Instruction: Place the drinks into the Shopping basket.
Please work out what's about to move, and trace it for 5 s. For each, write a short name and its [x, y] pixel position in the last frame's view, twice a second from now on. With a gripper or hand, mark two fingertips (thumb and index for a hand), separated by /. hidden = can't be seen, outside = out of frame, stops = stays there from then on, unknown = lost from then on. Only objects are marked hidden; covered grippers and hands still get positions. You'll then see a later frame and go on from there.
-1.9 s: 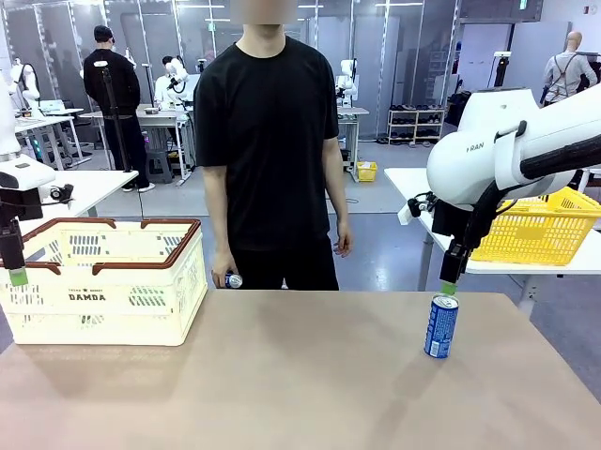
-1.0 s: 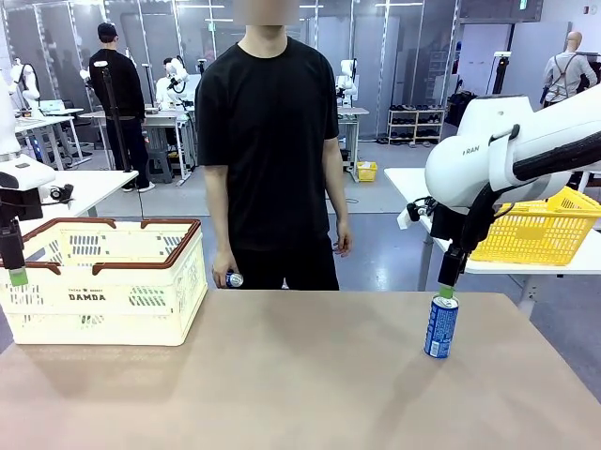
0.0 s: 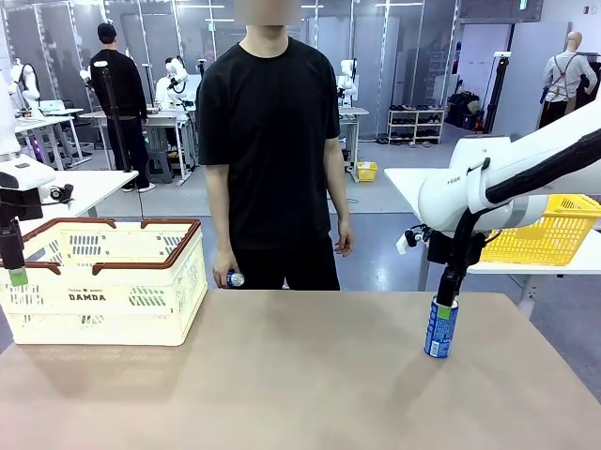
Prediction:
blue drink can: [441, 326] [441, 326] [441, 326] [442, 326] [441, 324] [436, 301] [433, 288] [429, 292] [400, 307] [340, 338] [303, 353]
robot's right gripper: [453, 298]/[443, 319] [449, 305]/[440, 325] [447, 307]/[438, 326] [443, 315]/[439, 325] [445, 313]/[440, 326] [436, 286]/[430, 300] [436, 271]/[428, 286] [435, 273]/[428, 288] [405, 290]/[398, 306] [333, 324]/[328, 343] [299, 335]/[295, 355]

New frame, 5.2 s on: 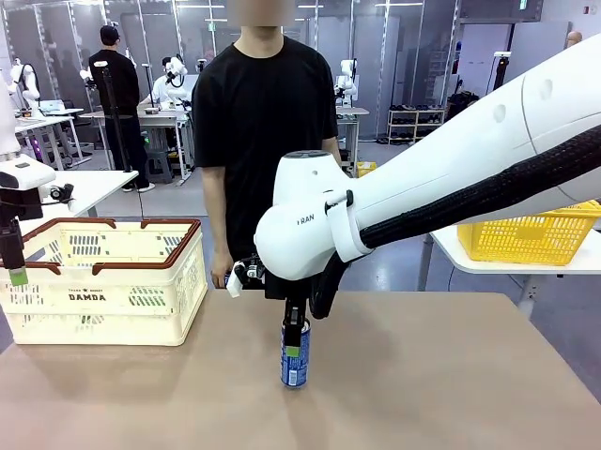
robot's left gripper: [19, 284]/[18, 262] [19, 284]/[18, 262] [19, 284]/[18, 262] [19, 284]/[18, 262] [19, 284]/[18, 262] [19, 284]/[18, 262] [19, 284]/[18, 262] [18, 284]/[17, 262] [18, 284]/[17, 262] [18, 284]/[17, 262] [60, 279]/[61, 257]
robot's right gripper: [294, 335]/[290, 355] [291, 337]/[288, 357] [292, 338]/[289, 358] [293, 338]/[289, 362] [293, 332]/[289, 362] [299, 325]/[296, 356] [340, 306]/[337, 337] [418, 297]/[417, 329] [475, 301]/[471, 332] stops

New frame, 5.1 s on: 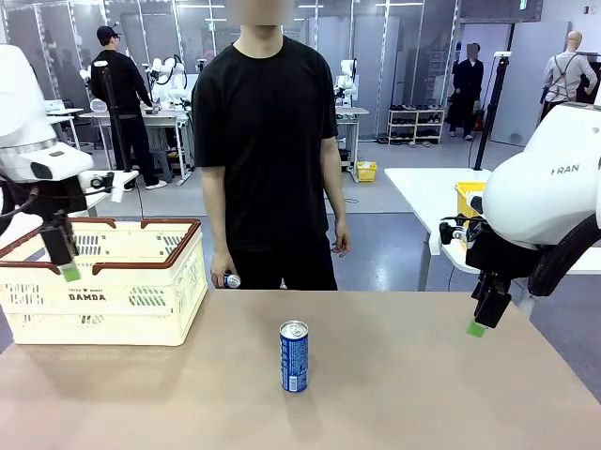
robot's left gripper: [76, 279]/[79, 255] [188, 299]/[197, 267] [250, 310]/[258, 279] [269, 315]/[277, 284] [269, 313]/[277, 283] [281, 318]/[290, 287] [294, 319]/[301, 289] [293, 326]/[299, 297] [290, 342]/[295, 313] [289, 349]/[293, 320] [291, 355]/[294, 326]

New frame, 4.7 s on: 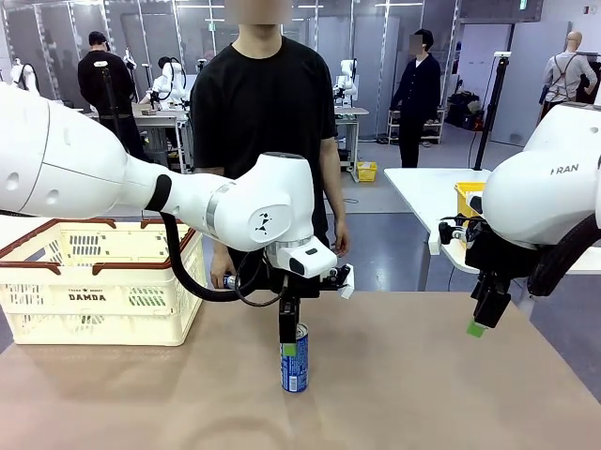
blue drink can: [294, 356] [294, 356] [294, 356] [294, 356] [294, 356] [293, 352] [285, 305] [284, 262] [278, 233] [266, 225] [242, 214]
robot's left gripper: [291, 350]/[294, 322] [291, 358]/[294, 329] [296, 361]/[299, 332] [298, 359]/[299, 343] [299, 351]/[299, 350] [296, 354]/[299, 335] [288, 303]/[293, 286] [289, 243]/[297, 227] [285, 239]/[293, 223] [285, 240]/[293, 224] [242, 214]/[246, 200]

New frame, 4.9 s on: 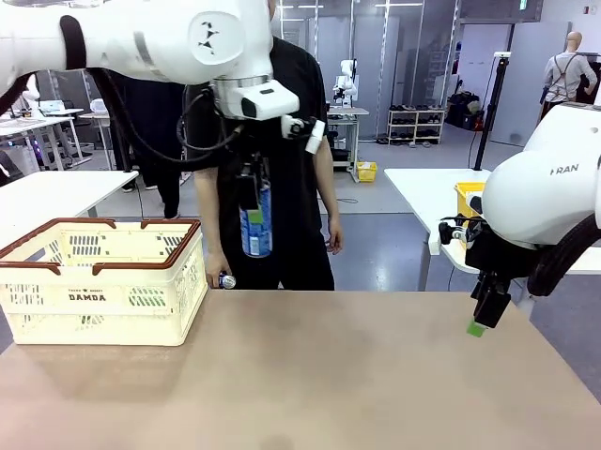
blue drink can: [255, 218] [189, 199] [135, 187] [108, 189] [105, 195] [108, 209] [111, 225] [111, 246] [111, 262] [112, 272] [113, 281]
robot's left gripper: [255, 220]/[259, 205] [184, 194]/[181, 183] [140, 184]/[130, 175] [114, 188]/[102, 180] [113, 192]/[101, 185] [115, 200]/[104, 192] [118, 224]/[106, 217] [118, 247]/[106, 242] [118, 263]/[107, 257] [118, 272]/[107, 266] [120, 277]/[108, 271]

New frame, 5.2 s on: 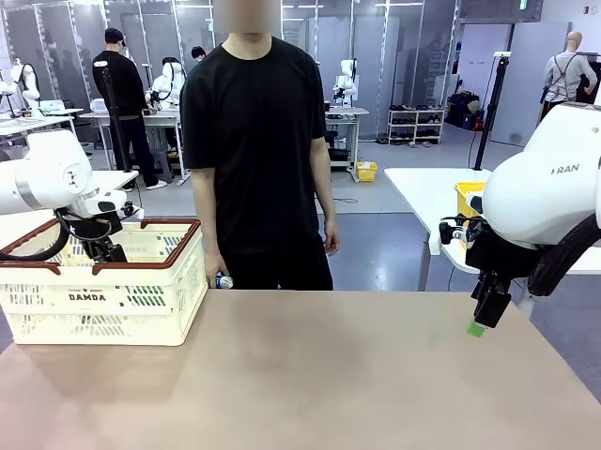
blue drink can: [223, 281] [230, 280] [237, 280] [245, 280] [253, 280] [262, 280] [277, 278] [295, 269] [306, 258] [288, 337] [285, 354]
hand on the left: [228, 275]/[214, 288] [235, 274]/[222, 287] [242, 274]/[228, 287] [251, 274]/[236, 287] [259, 274]/[244, 286] [269, 274]/[253, 286] [284, 272]/[269, 287] [301, 262]/[289, 280] [311, 248]/[301, 271] [292, 322]/[275, 344] [299, 334]/[271, 352]
hand on the right: [324, 249]/[330, 256] [333, 249]/[337, 257] [343, 250]/[346, 258] [351, 254]/[355, 261] [360, 258]/[365, 265] [370, 262]/[377, 269] [383, 263]/[390, 270] [375, 263]/[381, 269] [368, 264]/[376, 270] [363, 254]/[371, 261] [367, 247]/[374, 253]
robot's left gripper: [120, 278]/[108, 272] [119, 286]/[108, 280] [120, 287]/[107, 280] [124, 285]/[106, 275] [124, 272]/[106, 262] [116, 251]/[97, 240] [106, 236]/[87, 225] [108, 237]/[88, 226] [107, 237]/[88, 226] [106, 225]/[89, 212] [59, 253]/[54, 232]

